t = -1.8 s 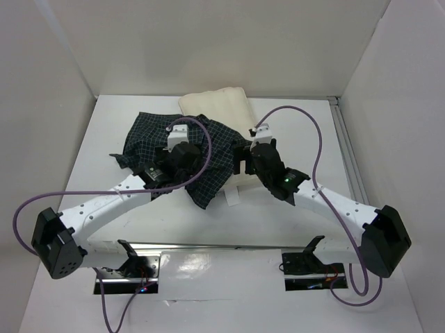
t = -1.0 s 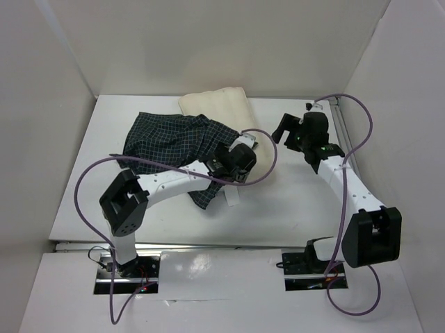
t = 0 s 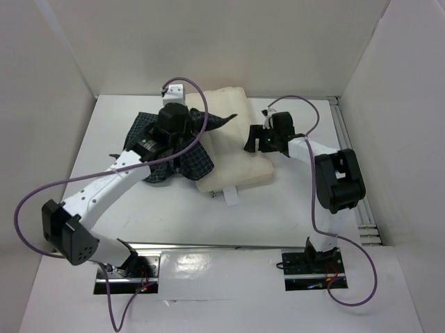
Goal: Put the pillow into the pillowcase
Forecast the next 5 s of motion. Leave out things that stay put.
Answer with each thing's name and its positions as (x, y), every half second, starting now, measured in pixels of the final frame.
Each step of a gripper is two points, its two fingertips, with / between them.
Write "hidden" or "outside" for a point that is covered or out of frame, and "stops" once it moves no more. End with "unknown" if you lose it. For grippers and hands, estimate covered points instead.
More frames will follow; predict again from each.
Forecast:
cream pillow: (227, 140) (280, 140) (299, 140) (301, 139) (301, 139) (301, 139) (301, 139) (301, 139) (303, 140) (303, 140) (296, 158)
dark plaid pillowcase: (172, 144) (195, 149) (211, 158) (215, 161) (215, 161) (201, 148) (178, 94) (168, 133) (164, 181) (155, 182) (153, 182)
robot's left gripper: (187, 123)/(187, 123) (212, 139)/(212, 139) (197, 140)/(220, 142) (144, 150)/(164, 141) (153, 151)/(163, 146) (150, 148)/(150, 148) (77, 56)/(77, 56) (112, 175)/(116, 171) (96, 175)/(111, 156) (98, 149)/(116, 133) (146, 131)/(165, 123)
robot's right gripper: (246, 148)/(260, 148) (302, 142)/(303, 142) (299, 137)/(321, 144) (249, 161)/(270, 159) (242, 209)/(264, 209) (236, 180)/(236, 180) (229, 61)/(229, 61) (231, 157)/(235, 157) (236, 148)/(254, 148) (271, 116)/(291, 119) (253, 157)/(273, 157)

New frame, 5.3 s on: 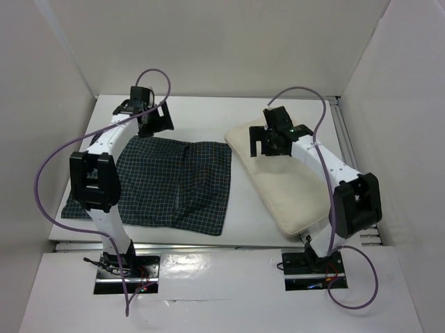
cream pillow: (291, 171) (291, 171) (290, 167) (290, 169) (292, 172) (278, 187) (259, 201) (246, 202) (239, 203) (237, 204) (233, 207)
dark plaid pillowcase: (153, 182) (153, 182) (153, 182) (153, 182) (152, 182) (152, 179) (151, 176) (146, 177) (142, 181) (140, 183) (141, 186)
robot's left gripper: (153, 135)/(172, 129) (156, 154)/(177, 149) (157, 162)/(178, 158) (162, 188)/(182, 187) (163, 195)/(165, 195) (164, 177)/(164, 177) (167, 173)/(167, 173) (170, 176)/(170, 176) (160, 182)/(160, 182) (162, 181)/(162, 181) (165, 174)/(165, 174)
robot's right gripper: (252, 155)/(275, 154) (248, 150)/(267, 141) (256, 141)/(258, 140) (261, 136)/(261, 136) (263, 140)/(263, 140) (242, 152)/(242, 152) (219, 188)/(219, 188) (204, 173)/(204, 173) (192, 193)/(192, 193) (189, 194)/(189, 194) (179, 184)/(179, 183)

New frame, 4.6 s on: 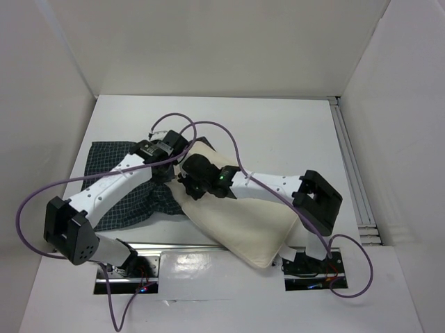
cream pillow: (236, 205) (233, 208) (227, 210) (223, 211) (223, 211) (223, 211) (224, 203) (224, 194) (225, 195) (227, 195) (229, 193)
dark plaid pillowcase: (139, 183) (142, 186) (132, 195) (123, 200) (123, 200) (123, 200) (132, 179) (142, 155) (149, 148) (160, 140) (164, 136)
robot's left gripper: (164, 180)/(164, 180) (169, 176)/(169, 176) (162, 183)/(179, 181) (138, 157)/(162, 149) (149, 162)/(171, 159) (158, 173)/(160, 173) (179, 132)/(179, 132) (189, 127)/(189, 127) (207, 119)/(207, 119) (225, 129)/(225, 129) (231, 131)/(231, 131)
robot's right gripper: (187, 191)/(187, 191) (179, 183)/(179, 182) (174, 199)/(176, 198) (172, 184)/(185, 170) (192, 162)/(205, 151) (190, 165)/(191, 164) (197, 157)/(198, 157) (205, 144)/(205, 144) (203, 143)/(203, 142) (213, 139)/(213, 139) (215, 139)/(215, 139)

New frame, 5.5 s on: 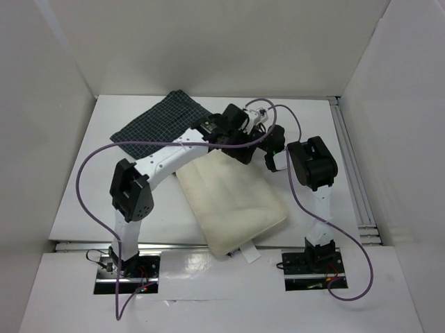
cream pillow: (230, 190) (230, 190) (230, 191) (226, 193) (227, 207) (228, 211) (228, 211) (228, 211) (228, 211) (223, 201) (216, 200)
dark plaid pillowcase: (168, 131) (169, 132) (168, 132) (168, 134) (158, 152) (162, 155) (172, 149) (172, 149) (171, 149) (162, 145) (154, 145)
robot's left gripper: (230, 149)/(249, 159) (193, 128)/(211, 133) (204, 134)/(206, 135) (204, 133)/(204, 133) (205, 139)/(205, 139) (208, 161)/(208, 161) (201, 165)/(222, 170) (202, 152)/(225, 157) (215, 180)/(229, 184) (214, 170)/(215, 170) (207, 167)/(208, 167)
robot's right gripper: (226, 134)/(226, 134) (225, 136)/(225, 136) (225, 137)/(225, 137) (212, 139)/(212, 139) (203, 152)/(203, 152) (203, 153)/(204, 153) (214, 147)/(217, 149) (228, 138)/(239, 138) (242, 168)/(255, 172) (233, 146)/(246, 146) (212, 150)/(219, 141)

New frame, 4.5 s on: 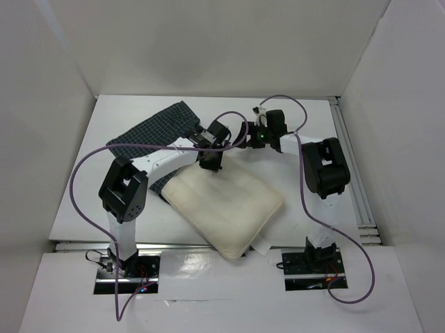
cream pillow: (222, 200) (216, 200) (206, 199) (198, 178) (194, 168) (194, 168) (195, 167) (197, 166) (197, 161) (199, 155) (202, 153)
dark plaid pillowcase: (162, 144) (154, 145) (151, 139) (213, 125) (247, 121) (251, 123) (251, 123) (251, 124) (264, 130) (276, 133) (281, 134)
robot's left gripper: (214, 170)/(215, 170) (206, 167)/(207, 167) (199, 165)/(200, 165) (194, 155)/(195, 155) (206, 155)/(221, 158) (229, 148)/(248, 159) (233, 151)/(251, 162) (239, 154)/(239, 154) (241, 149)/(241, 149) (243, 139)/(243, 139) (246, 138)/(246, 138)
robot's right gripper: (233, 145)/(245, 145) (210, 151)/(216, 142) (228, 151)/(228, 151) (239, 163)/(239, 163) (242, 167)/(255, 162) (269, 146)/(290, 146) (263, 149)/(281, 147) (267, 148)/(267, 148) (257, 150)/(257, 150) (251, 167)/(268, 166) (258, 167)/(272, 167)

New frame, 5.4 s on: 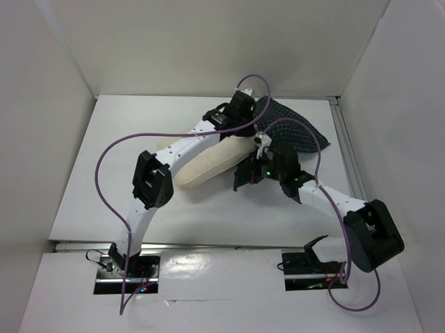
cream pillow: (205, 153) (209, 152) (211, 153) (213, 154) (213, 154) (214, 155) (211, 158) (204, 155) (207, 158) (208, 167) (208, 176)
dark plaid pillowcase: (283, 135) (287, 150) (288, 146) (288, 144) (287, 145) (287, 146) (275, 152) (275, 151) (280, 154) (283, 161) (285, 168)
robot's left gripper: (253, 133)/(253, 133) (257, 145)/(257, 145) (229, 155)/(250, 157) (206, 124)/(227, 120) (215, 134)/(234, 132) (227, 133)/(227, 133) (233, 135)/(233, 135) (227, 128)/(227, 128) (232, 132)/(232, 132) (228, 154)/(228, 154) (229, 155)/(229, 155)
robot's right gripper: (236, 173)/(236, 173) (221, 188)/(221, 188) (235, 174)/(250, 159) (246, 136)/(268, 131) (250, 132)/(268, 127) (258, 124)/(258, 124) (234, 130)/(234, 130) (237, 131)/(250, 127) (244, 101)/(264, 97) (241, 120)/(259, 113) (238, 135)/(249, 126)

